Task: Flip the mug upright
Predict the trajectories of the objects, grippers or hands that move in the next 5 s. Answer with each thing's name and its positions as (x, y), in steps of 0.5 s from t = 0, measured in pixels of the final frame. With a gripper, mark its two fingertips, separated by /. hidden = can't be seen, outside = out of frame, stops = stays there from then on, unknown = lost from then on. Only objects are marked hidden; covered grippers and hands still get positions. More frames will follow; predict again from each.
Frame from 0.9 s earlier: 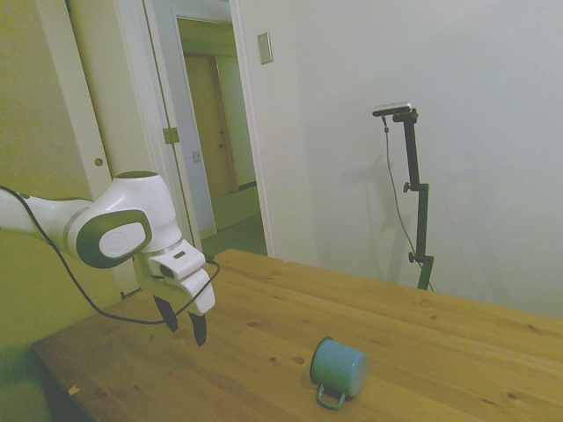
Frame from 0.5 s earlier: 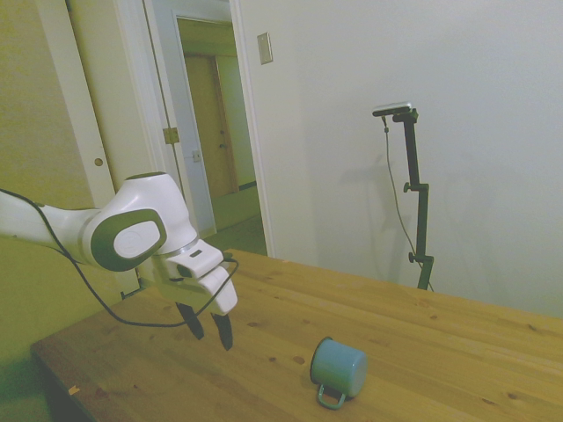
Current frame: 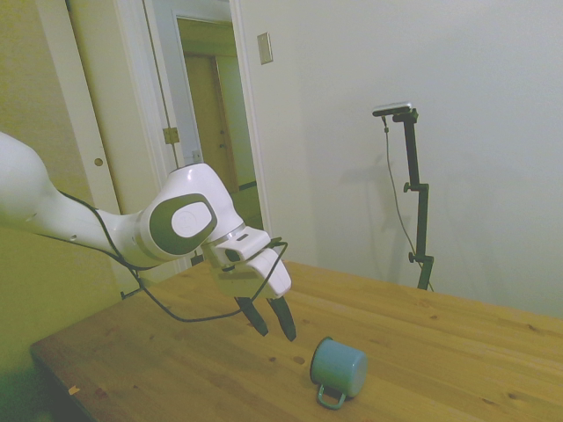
teal enamel mug: (338, 370) (338, 370) (338, 370) (339, 370) (341, 369) (342, 369) (342, 369) (339, 367) (329, 361) (309, 331) (282, 320)
gripper: (291, 335)/(266, 331) (310, 332)/(286, 336) (323, 331)/(302, 340) (339, 340)/(318, 349) (355, 339)/(336, 350) (356, 350)/(337, 361) (358, 355)/(339, 366) (352, 355)/(340, 362) (345, 356)/(342, 358) (331, 338)/(331, 338) (292, 323)/(292, 323)

